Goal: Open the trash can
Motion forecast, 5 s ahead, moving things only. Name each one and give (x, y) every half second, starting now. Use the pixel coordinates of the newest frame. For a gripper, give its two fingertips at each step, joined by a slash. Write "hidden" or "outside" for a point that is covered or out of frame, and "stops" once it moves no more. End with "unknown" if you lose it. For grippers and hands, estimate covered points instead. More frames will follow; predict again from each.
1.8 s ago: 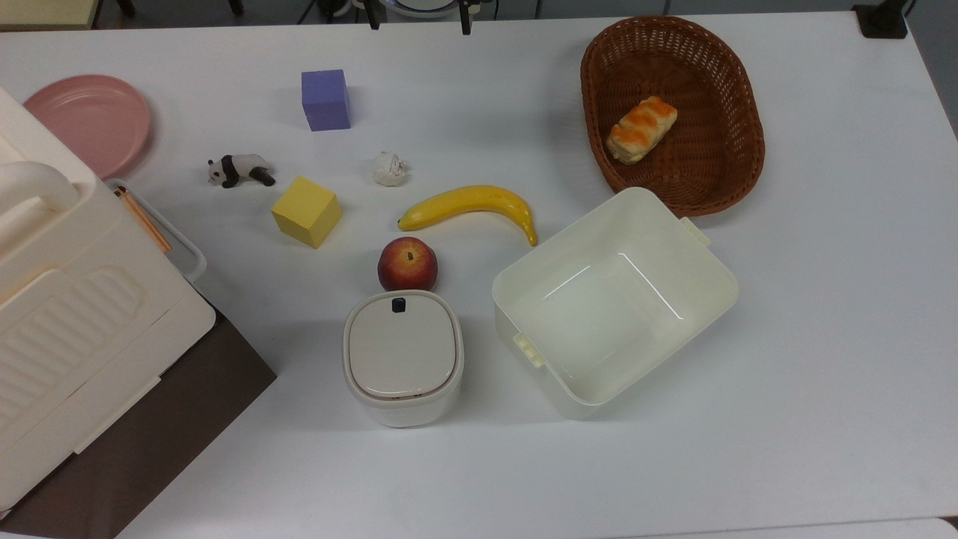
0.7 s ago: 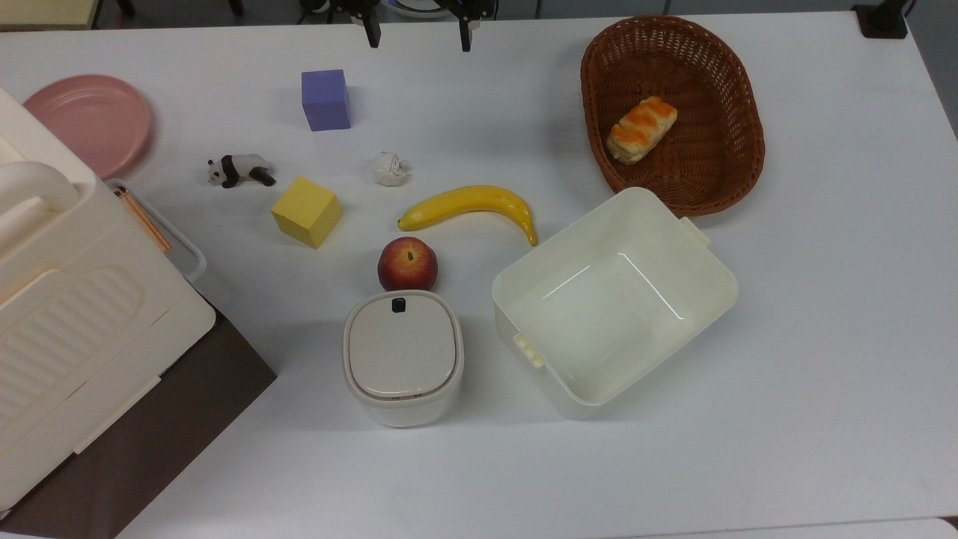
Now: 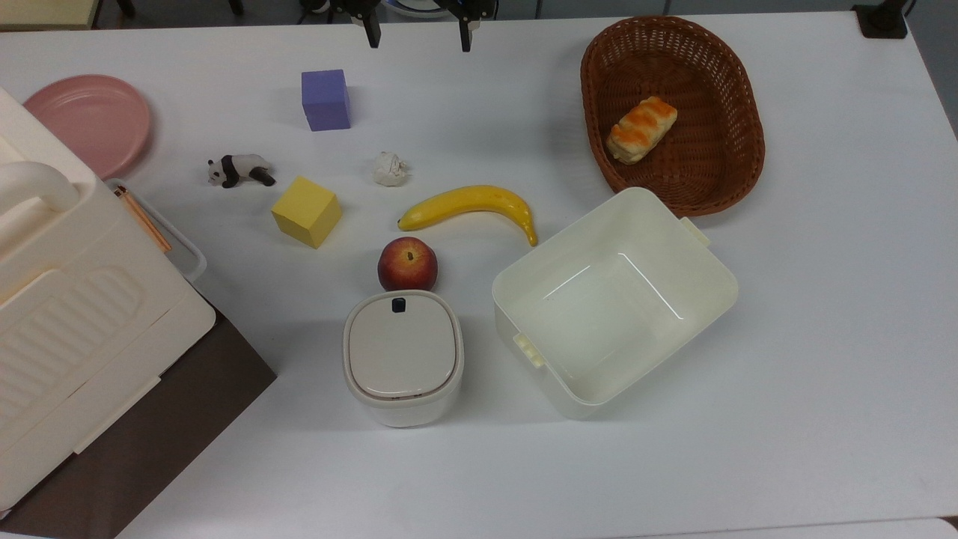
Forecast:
gripper: (381, 45)/(464, 49) (381, 45)/(464, 49) (382, 45)/(464, 49) (382, 45)/(464, 49) (382, 48)/(464, 51) (402, 57)/(444, 59) (420, 60)/(421, 60) (415, 86)/(416, 86) (413, 162)/(414, 162) (413, 211)/(413, 211) (411, 247)/(412, 247)

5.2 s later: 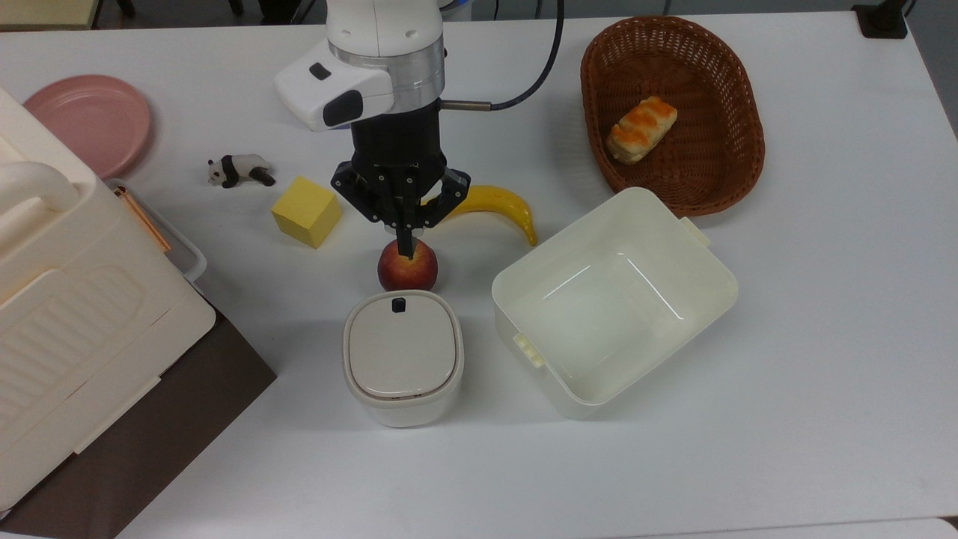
gripper: (408, 252)/(409, 252) (402, 266)/(403, 266) (399, 283)/(400, 284) (397, 288)/(398, 289) (399, 303)/(400, 303) (398, 308)/(398, 308) (397, 311)/(397, 311) (396, 314)/(397, 314) (397, 315)/(398, 315) (400, 306)/(400, 306) (395, 222)/(414, 225)

